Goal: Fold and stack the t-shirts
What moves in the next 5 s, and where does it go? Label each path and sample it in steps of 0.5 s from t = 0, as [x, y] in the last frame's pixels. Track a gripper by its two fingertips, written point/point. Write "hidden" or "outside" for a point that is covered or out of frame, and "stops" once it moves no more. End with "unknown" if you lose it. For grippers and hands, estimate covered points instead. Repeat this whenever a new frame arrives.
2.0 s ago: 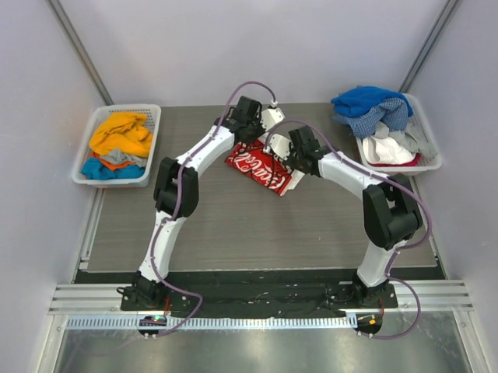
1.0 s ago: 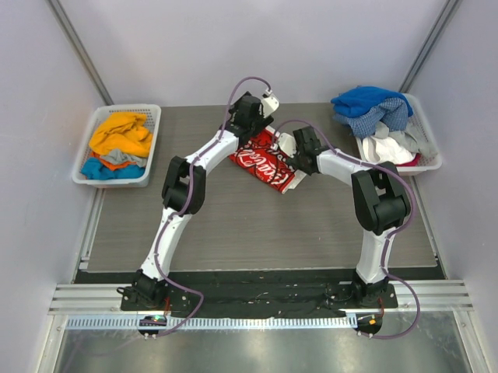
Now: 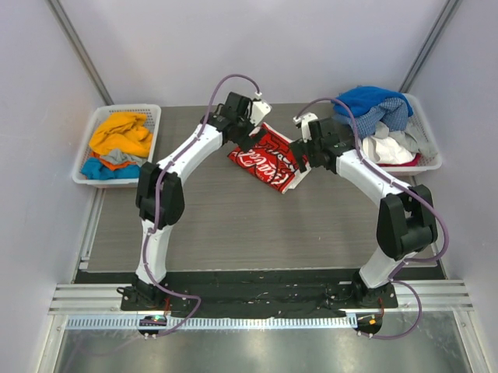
red and white Coca-Cola t-shirt: [270, 159] [270, 159] [270, 159] [270, 159] [270, 159] [270, 159] [271, 159] [276, 162] [251, 181] [226, 201] [201, 217]
robot's left gripper: [231, 127]/[249, 144] [235, 131]/[252, 147] [229, 129]/[246, 143] [232, 132]/[248, 146] [228, 143]/[244, 152] [234, 151]/[247, 158] [242, 157]/[252, 162] [251, 171]/[251, 171] [231, 196]/[232, 196] [199, 214]/[200, 215] [166, 224]/[167, 225]
robot's right gripper: [303, 164]/[326, 153] [294, 178]/[315, 176] [292, 179]/[313, 178] [293, 178]/[314, 176] [295, 174]/[316, 172] [294, 158]/[315, 155] [293, 153]/[314, 150] [292, 156]/[313, 154] [294, 159]/[315, 156] [298, 161]/[320, 155] [298, 166]/[320, 161]

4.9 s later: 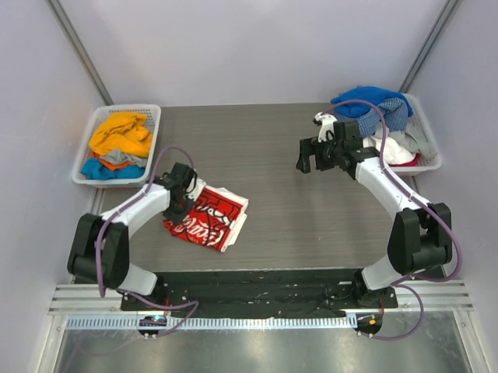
red and white Coca-Cola t-shirt: [207, 215] [180, 222] [152, 225] [137, 223] [125, 224] [117, 226] [113, 228] [109, 229] stops
robot's left gripper: [175, 222]/[175, 223] [145, 232]/[145, 232] [116, 238]/[117, 238] [104, 237]/[105, 237] [90, 243]/[91, 243] [85, 245]/[85, 245] [80, 246]/[81, 246] [70, 246]/[83, 247] [62, 235]/[80, 236] [104, 217]/[118, 219] [146, 172]/[166, 175]
robot's right gripper: [299, 166]/[320, 160] [298, 169]/[319, 163] [298, 171]/[319, 165] [298, 171]/[318, 165] [297, 171]/[318, 165] [297, 172]/[318, 166] [297, 173]/[318, 166] [297, 174]/[317, 167] [297, 174]/[317, 168] [298, 174]/[319, 168] [309, 159]/[334, 154]

